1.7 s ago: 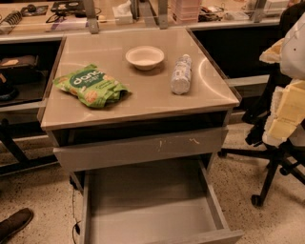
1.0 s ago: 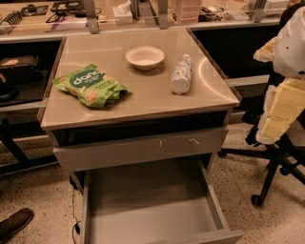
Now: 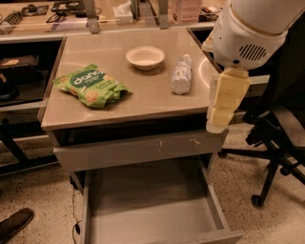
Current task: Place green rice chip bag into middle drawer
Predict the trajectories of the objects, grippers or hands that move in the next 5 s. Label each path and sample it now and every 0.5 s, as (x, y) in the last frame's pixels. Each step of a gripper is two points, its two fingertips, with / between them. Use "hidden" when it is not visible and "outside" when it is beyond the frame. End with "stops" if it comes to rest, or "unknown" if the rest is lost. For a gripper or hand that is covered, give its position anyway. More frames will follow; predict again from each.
robot gripper: (215, 130)/(203, 47) (188, 119)/(184, 43) (161, 109)/(165, 39) (152, 101)/(158, 36) (142, 103)/(149, 41) (118, 99)/(123, 42) (108, 99)/(113, 46) (105, 101)/(111, 51) (103, 101)/(110, 53) stops

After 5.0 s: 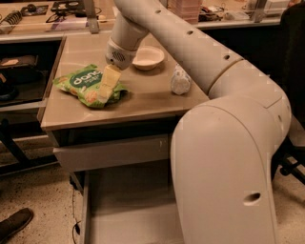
green rice chip bag: (91, 86) (91, 86) (90, 87) (89, 87) (88, 86) (87, 85) (89, 86) (94, 90) (101, 101) (106, 113) (111, 121)
robot gripper: (102, 101)/(109, 54) (99, 107)/(106, 62) (99, 108)/(103, 71) (99, 106)/(101, 79) (99, 104)/(100, 85) (99, 102)/(99, 90) (101, 102)/(101, 94) (105, 106)/(105, 98) (111, 117)/(111, 110) (116, 130)/(116, 122) (120, 139)/(120, 132)

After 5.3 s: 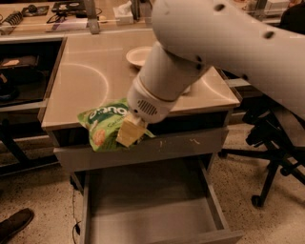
green rice chip bag: (114, 125) (136, 158) (144, 173) (143, 186) (142, 194) (138, 202) (139, 203) (142, 202) (144, 203) (143, 204) (142, 204)
robot gripper: (122, 144)/(122, 136) (139, 179)/(139, 171) (145, 193)/(144, 186) (145, 205)/(144, 198) (144, 211)/(143, 204) (140, 216)/(139, 210) (139, 217)/(139, 211) (142, 214)/(141, 208) (143, 214)/(142, 208) (142, 215)/(141, 210) (140, 217)/(140, 212)

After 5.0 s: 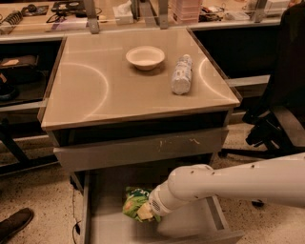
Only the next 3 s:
green rice chip bag: (142, 204) (140, 203) (139, 202) (138, 201) (139, 201) (138, 204) (136, 211)
robot gripper: (140, 217)/(140, 212) (138, 216)/(138, 211) (138, 214)/(137, 209) (136, 214)/(136, 210) (136, 214)/(136, 210) (134, 216)/(136, 207) (127, 220)/(136, 199)

